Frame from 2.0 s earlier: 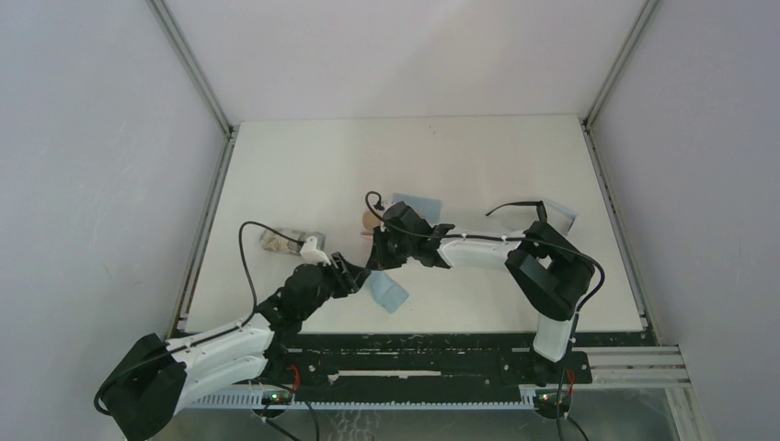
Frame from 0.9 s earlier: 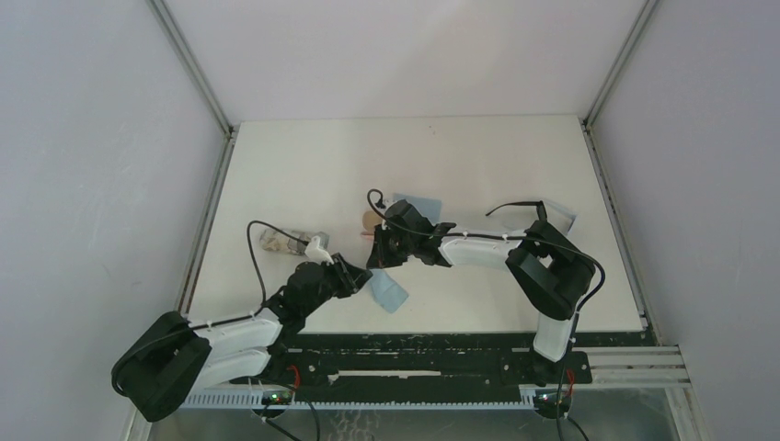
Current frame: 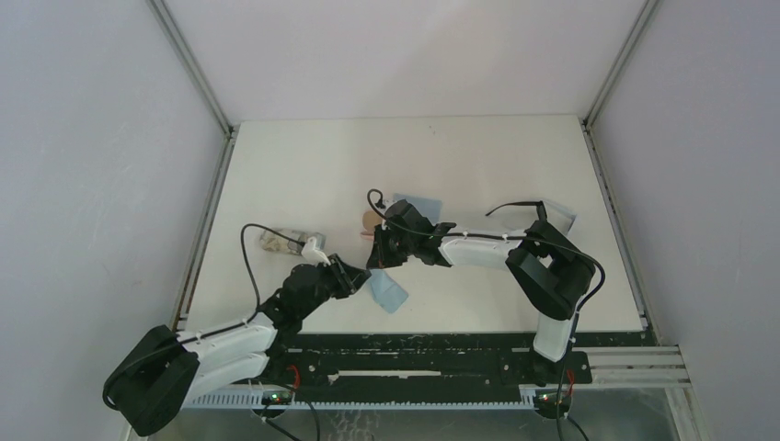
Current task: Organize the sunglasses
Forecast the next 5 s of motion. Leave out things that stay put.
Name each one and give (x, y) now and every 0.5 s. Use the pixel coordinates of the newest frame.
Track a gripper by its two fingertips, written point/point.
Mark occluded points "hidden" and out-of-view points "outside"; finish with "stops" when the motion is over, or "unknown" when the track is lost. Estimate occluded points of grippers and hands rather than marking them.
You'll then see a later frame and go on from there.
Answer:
left gripper: (369, 272)/(366, 280) (368, 274)/(367, 278) (364, 276)/(363, 279) (362, 275)/(361, 278) (369, 267)/(368, 271) (375, 270)/(374, 274) (378, 273)/(376, 277) (381, 272)/(379, 277) (383, 261)/(381, 266) (386, 257)/(384, 262) (385, 265)/(382, 269)
right gripper: (368, 266)/(373, 269) (368, 266)/(373, 269) (368, 266)/(373, 270) (373, 264)/(378, 268) (387, 255)/(391, 260) (402, 258)/(405, 262) (411, 273)/(415, 277) (422, 268)/(426, 273) (423, 265)/(427, 270) (424, 263)/(427, 268) (419, 270)/(423, 275)

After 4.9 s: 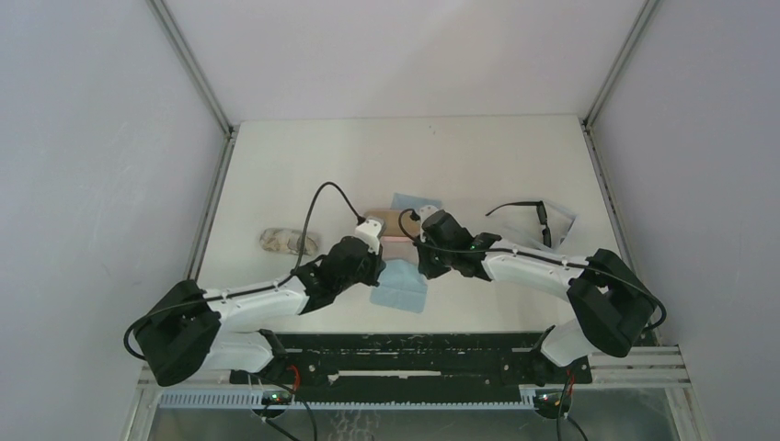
left gripper: (385, 264)/(383, 268) (382, 269)/(380, 273) (380, 273)/(378, 278) (379, 275)/(377, 279) (379, 277)/(376, 282) (379, 280)/(375, 288) (377, 282)/(370, 295) (374, 282)/(364, 300) (377, 285)/(368, 300) (382, 286)/(373, 299) (382, 285)/(375, 295)
right gripper: (419, 269)/(423, 274) (415, 276)/(420, 281) (414, 282)/(419, 287) (413, 287)/(418, 292) (413, 292)/(418, 297) (412, 296)/(418, 301) (412, 300)/(418, 305) (415, 300)/(422, 308) (423, 290)/(430, 303) stops

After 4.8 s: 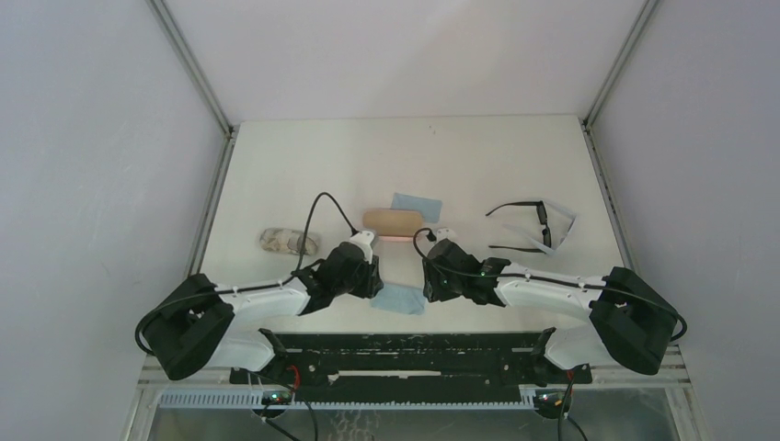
light blue cleaning cloth: (397, 298) (400, 298) (397, 296) (397, 296) (398, 294) (395, 284) (391, 262) (390, 245) (391, 236) (392, 231) (392, 226)
left gripper: (383, 285)/(374, 296) (380, 284)/(375, 291) (379, 281)/(375, 286) (379, 281)/(375, 286) (380, 279)/(376, 284) (378, 272)/(375, 277) (374, 255)/(371, 260) (371, 237)/(369, 242) (370, 226)/(368, 231) (372, 221)/(369, 226) (373, 218)/(370, 223)
right gripper: (423, 290)/(430, 302) (424, 290)/(430, 302) (419, 292)/(425, 302) (416, 290)/(422, 299) (420, 290)/(424, 296) (417, 278)/(421, 284) (409, 255)/(414, 261) (408, 238)/(412, 243) (408, 225)/(412, 230) (408, 220)/(413, 225) (408, 218)/(413, 223)

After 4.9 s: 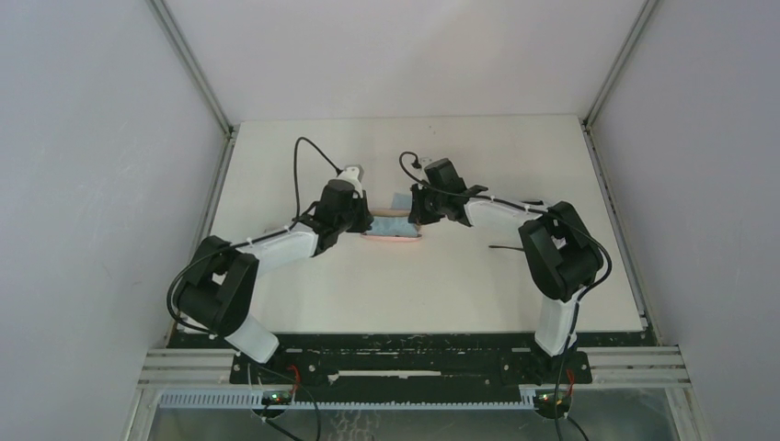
left gripper: (373, 218)/(370, 223) (372, 218)/(369, 223) (371, 217)/(369, 223) (369, 214)/(367, 225) (369, 212)/(366, 224) (372, 206)/(367, 219) (372, 205)/(367, 220) (372, 222)/(367, 238) (372, 240)/(368, 256) (372, 254)/(368, 270) (370, 242)/(367, 256)
right gripper: (408, 218)/(413, 223) (408, 216)/(413, 221) (411, 214)/(416, 219) (411, 214)/(416, 219) (411, 214)/(416, 219) (408, 216)/(418, 220) (408, 204)/(419, 212) stops

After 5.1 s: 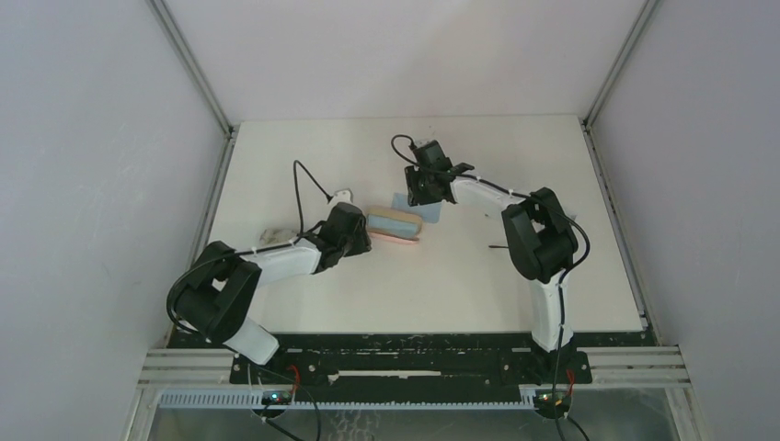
left gripper: (369, 239)/(367, 252) (364, 228)/(364, 244) (367, 226)/(366, 240) (370, 224)/(367, 238) (373, 223)/(370, 238) (374, 222)/(369, 237) (356, 218)/(352, 235) (354, 226)/(350, 243) stops
right gripper: (408, 199)/(419, 206) (408, 218)/(414, 229) (410, 228)/(415, 241) (436, 226)/(440, 239) (463, 229)/(467, 241) (491, 234)/(497, 247) (522, 234)/(533, 245) (550, 227)/(564, 241) (558, 227)/(573, 241) (559, 227)/(571, 238) (562, 227)/(567, 233)

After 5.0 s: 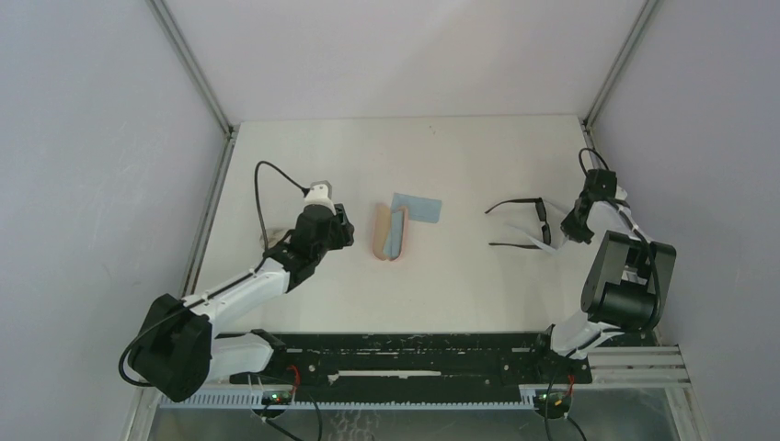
white-framed sunglasses: (546, 224) (561, 198) (480, 232) (446, 277) (445, 290) (446, 292) (446, 292) (445, 289) (441, 268) (435, 261) (430, 257)
left gripper: (353, 227)/(350, 244) (353, 227)/(350, 244) (344, 226)/(343, 244) (340, 223)/(340, 242) (339, 222)/(339, 242) (340, 223)/(340, 242) (340, 223)/(340, 242) (340, 223)/(340, 242) (342, 225)/(340, 247) (372, 230)/(369, 253) (380, 236)/(378, 259)
right gripper: (562, 227)/(567, 233) (567, 207)/(572, 213) (493, 227)/(497, 233) (461, 263)/(465, 267) (457, 274)/(462, 276) (457, 277)/(463, 278) (459, 278)/(465, 279) (459, 278)/(464, 279) (458, 263)/(463, 267) (450, 254)/(455, 259) (445, 251)/(450, 256)

